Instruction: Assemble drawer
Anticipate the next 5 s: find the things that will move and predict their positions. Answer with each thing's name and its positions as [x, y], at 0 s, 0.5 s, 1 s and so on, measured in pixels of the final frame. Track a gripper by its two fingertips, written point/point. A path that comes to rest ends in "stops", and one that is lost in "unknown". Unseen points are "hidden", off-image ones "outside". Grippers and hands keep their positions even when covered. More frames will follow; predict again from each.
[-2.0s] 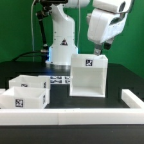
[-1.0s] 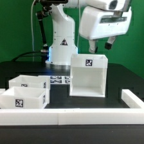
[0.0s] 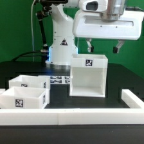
white drawer housing: [89, 75] [89, 75] [89, 75] [88, 75] [87, 76] [88, 77] [90, 80] [95, 84] [97, 85] [97, 85] [97, 84]
gripper: [94, 52]/[114, 53] [95, 55]/[115, 55] [93, 59]/[113, 59] [96, 61]/[110, 61] [102, 61]/[104, 61] [103, 61]/[104, 61] [106, 64]/[108, 64] [114, 68]/[115, 68] [116, 69]/[117, 69] [118, 69]/[119, 69] [117, 71]/[118, 71]

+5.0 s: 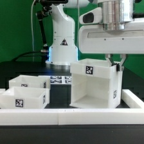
white drawer housing: [97, 84] [104, 84] [108, 84] [112, 85] [115, 87] [118, 89] stops
gripper: [117, 71]/[118, 71] [120, 71]/[121, 71] [120, 72]/[121, 72] [120, 72]/[121, 72] [120, 75]/[121, 76] [127, 77]/[128, 77] [121, 73]/[133, 77] [115, 58]/[135, 59] [111, 59]/[136, 59] [102, 65]/[130, 63] [84, 59]/[111, 56]

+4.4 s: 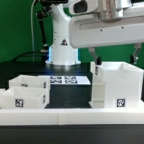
white drawer with knob: [23, 99] [23, 99] [23, 99] [23, 99] [23, 99] [23, 99] [23, 99] [23, 99] [24, 99] [26, 99] [28, 98]
gripper: [102, 64]/[131, 63] [91, 62]/[119, 59] [62, 62]/[89, 60] [59, 66]/[85, 63] [40, 80]/[65, 80] [37, 84]/[62, 84] [33, 94]/[57, 95] [34, 101]/[57, 102] [39, 102]/[54, 102] [47, 102]/[49, 102] [47, 101]/[49, 101]

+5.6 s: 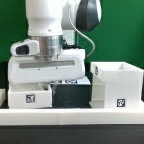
white drawer with knob: [30, 95] [43, 96] [50, 97] [61, 98] [65, 98] [69, 99] [77, 99] [80, 100] [84, 101] [88, 101] [91, 101]
gripper: [48, 96]/[49, 96] [50, 96]/[52, 96] [50, 96]/[51, 95] [53, 96]/[53, 95] [54, 96]/[54, 96] [56, 98]/[56, 97] [66, 99]/[66, 99] [67, 100]/[67, 100] [72, 101]/[72, 100] [76, 101]/[75, 100] [78, 101]/[77, 100]

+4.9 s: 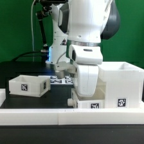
white drawer with knob: [91, 101] [90, 101] [90, 101] [90, 101] [90, 101] [90, 101] [90, 101] [95, 101] [98, 101] [101, 101] [104, 101]
gripper: [78, 101]/[78, 100] [78, 102]/[76, 97] [79, 92]/[76, 84] [64, 95]/[61, 85] [57, 99]/[55, 89] [60, 105]/[59, 93] [65, 106]/[64, 94] [76, 105]/[74, 94] [80, 106]/[78, 94] [83, 107]/[77, 96] [85, 107]/[78, 96]

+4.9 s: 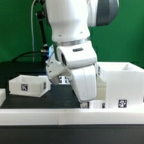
white drawer with knob: [103, 101] [110, 101] [113, 101] stops
gripper: [83, 108]/[77, 96] [93, 106]/[86, 95] [90, 106]/[84, 95] [69, 105]/[66, 94] [55, 88]/[54, 79] [52, 83]/[53, 75] [45, 82]/[55, 75] [35, 79]/[53, 73] [35, 78]/[56, 74] [36, 78]/[57, 76] [37, 79]/[57, 78]

